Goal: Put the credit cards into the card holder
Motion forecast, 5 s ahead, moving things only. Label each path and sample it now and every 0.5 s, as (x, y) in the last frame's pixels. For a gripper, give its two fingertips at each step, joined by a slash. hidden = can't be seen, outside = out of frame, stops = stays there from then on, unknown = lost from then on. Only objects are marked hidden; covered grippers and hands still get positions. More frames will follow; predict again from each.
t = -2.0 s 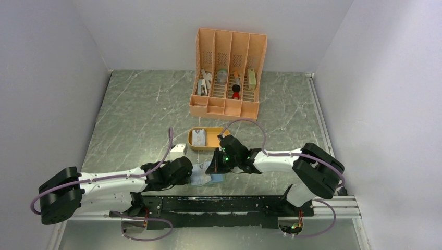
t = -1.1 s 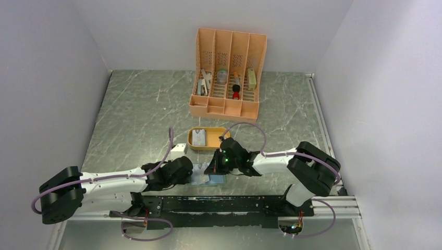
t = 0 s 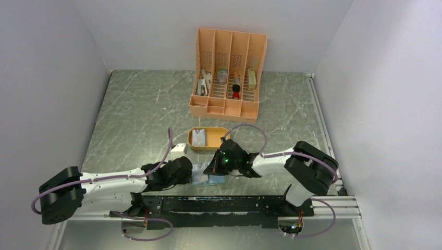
robot's left gripper: (190, 175)/(190, 175) (191, 176)/(191, 176) (191, 176)/(191, 176) (191, 176)/(191, 176) (188, 177)/(189, 177) (188, 174)/(188, 174) (183, 166)/(189, 167) (178, 167)/(185, 166) stops
robot's right gripper: (205, 172)/(205, 172) (203, 173)/(208, 174) (201, 174)/(206, 175) (199, 174)/(205, 175) (203, 174)/(209, 174) (200, 167)/(208, 167) (205, 137)/(214, 138) (198, 136)/(208, 137) (200, 140)/(209, 140) stops

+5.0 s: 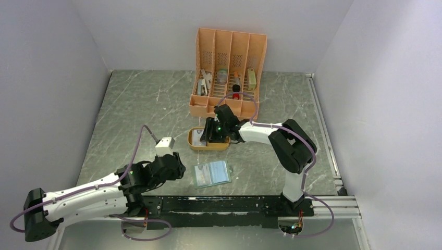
silver credit card: (200, 137) (201, 137) (202, 137) (203, 136) (205, 133) (208, 129) (210, 130) (216, 141) (223, 156) (229, 170) (229, 174)
robot's left gripper: (178, 168)/(185, 168) (178, 168)/(185, 168) (178, 168)/(185, 168) (178, 168)/(185, 168) (178, 167)/(185, 167) (178, 163)/(185, 162) (176, 163)/(183, 162) (177, 163)/(184, 162) (182, 164)/(193, 165) (197, 172)/(207, 174) (201, 172)/(210, 174)
robot's right gripper: (201, 140)/(209, 141) (204, 139)/(208, 140) (206, 139)/(208, 139) (207, 137)/(208, 137) (207, 134)/(207, 134) (212, 130)/(212, 130) (213, 132)/(213, 132) (213, 131)/(213, 131) (215, 133)/(215, 133) (232, 170)/(232, 170) (231, 173)/(231, 173)

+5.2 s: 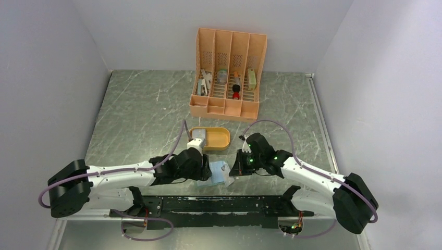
silver credit card: (228, 175) (222, 179) (222, 179) (222, 180) (222, 182) (221, 182) (224, 177) (228, 172) (229, 178) (227, 181) (223, 183)
robot's left gripper: (202, 172)/(211, 174) (206, 172)/(215, 174) (209, 171)/(217, 172) (206, 169)/(216, 171) (209, 167)/(219, 168) (209, 168)/(213, 169) (210, 169)/(210, 169) (206, 170)/(206, 170) stops
robot's right gripper: (230, 174)/(230, 174) (225, 178)/(225, 178) (225, 178)/(225, 178) (226, 180)/(226, 180) (225, 182)/(225, 182) (225, 182)/(225, 182) (227, 174)/(227, 174) (230, 172)/(230, 172) (231, 179)/(231, 179) (230, 181)/(230, 181) (225, 183)/(225, 183)

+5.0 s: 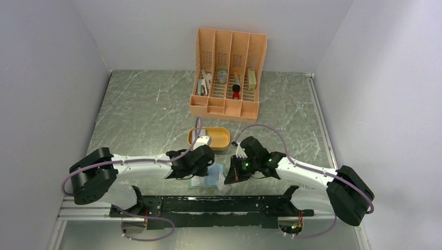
silver credit card: (223, 183) (216, 182) (211, 179) (211, 175) (211, 176) (210, 177) (209, 177) (207, 177) (206, 177) stops
robot's left gripper: (206, 170)/(207, 170) (201, 165)/(207, 166) (195, 167)/(200, 168) (193, 174)/(193, 174) (194, 172)/(194, 172) (194, 172)/(194, 172) (193, 173)/(194, 173) (190, 174)/(190, 174) (183, 178)/(183, 178) stops
robot's right gripper: (225, 183)/(225, 183) (219, 180)/(219, 180) (213, 180)/(213, 180) (213, 173)/(213, 173) (213, 175)/(213, 175) (213, 176)/(213, 176) (211, 177)/(211, 177) (210, 176)/(210, 176) stops

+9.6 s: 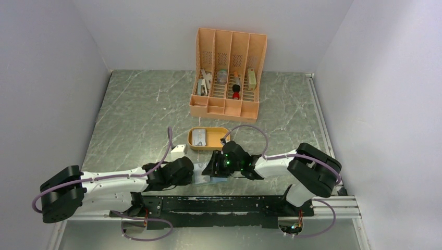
robot's left gripper: (190, 177)/(191, 177) (191, 178)/(191, 178) (186, 178)/(186, 178) (179, 165)/(191, 165) (172, 165)/(184, 164) stops
robot's right gripper: (203, 173)/(209, 175) (201, 174)/(207, 175) (204, 171)/(214, 171) (206, 143)/(216, 144) (200, 138)/(209, 141) (199, 137)/(207, 139) (202, 138)/(206, 139) (205, 138)/(208, 139) (203, 139)/(209, 141) (206, 139)/(209, 140) (206, 136)/(206, 136)

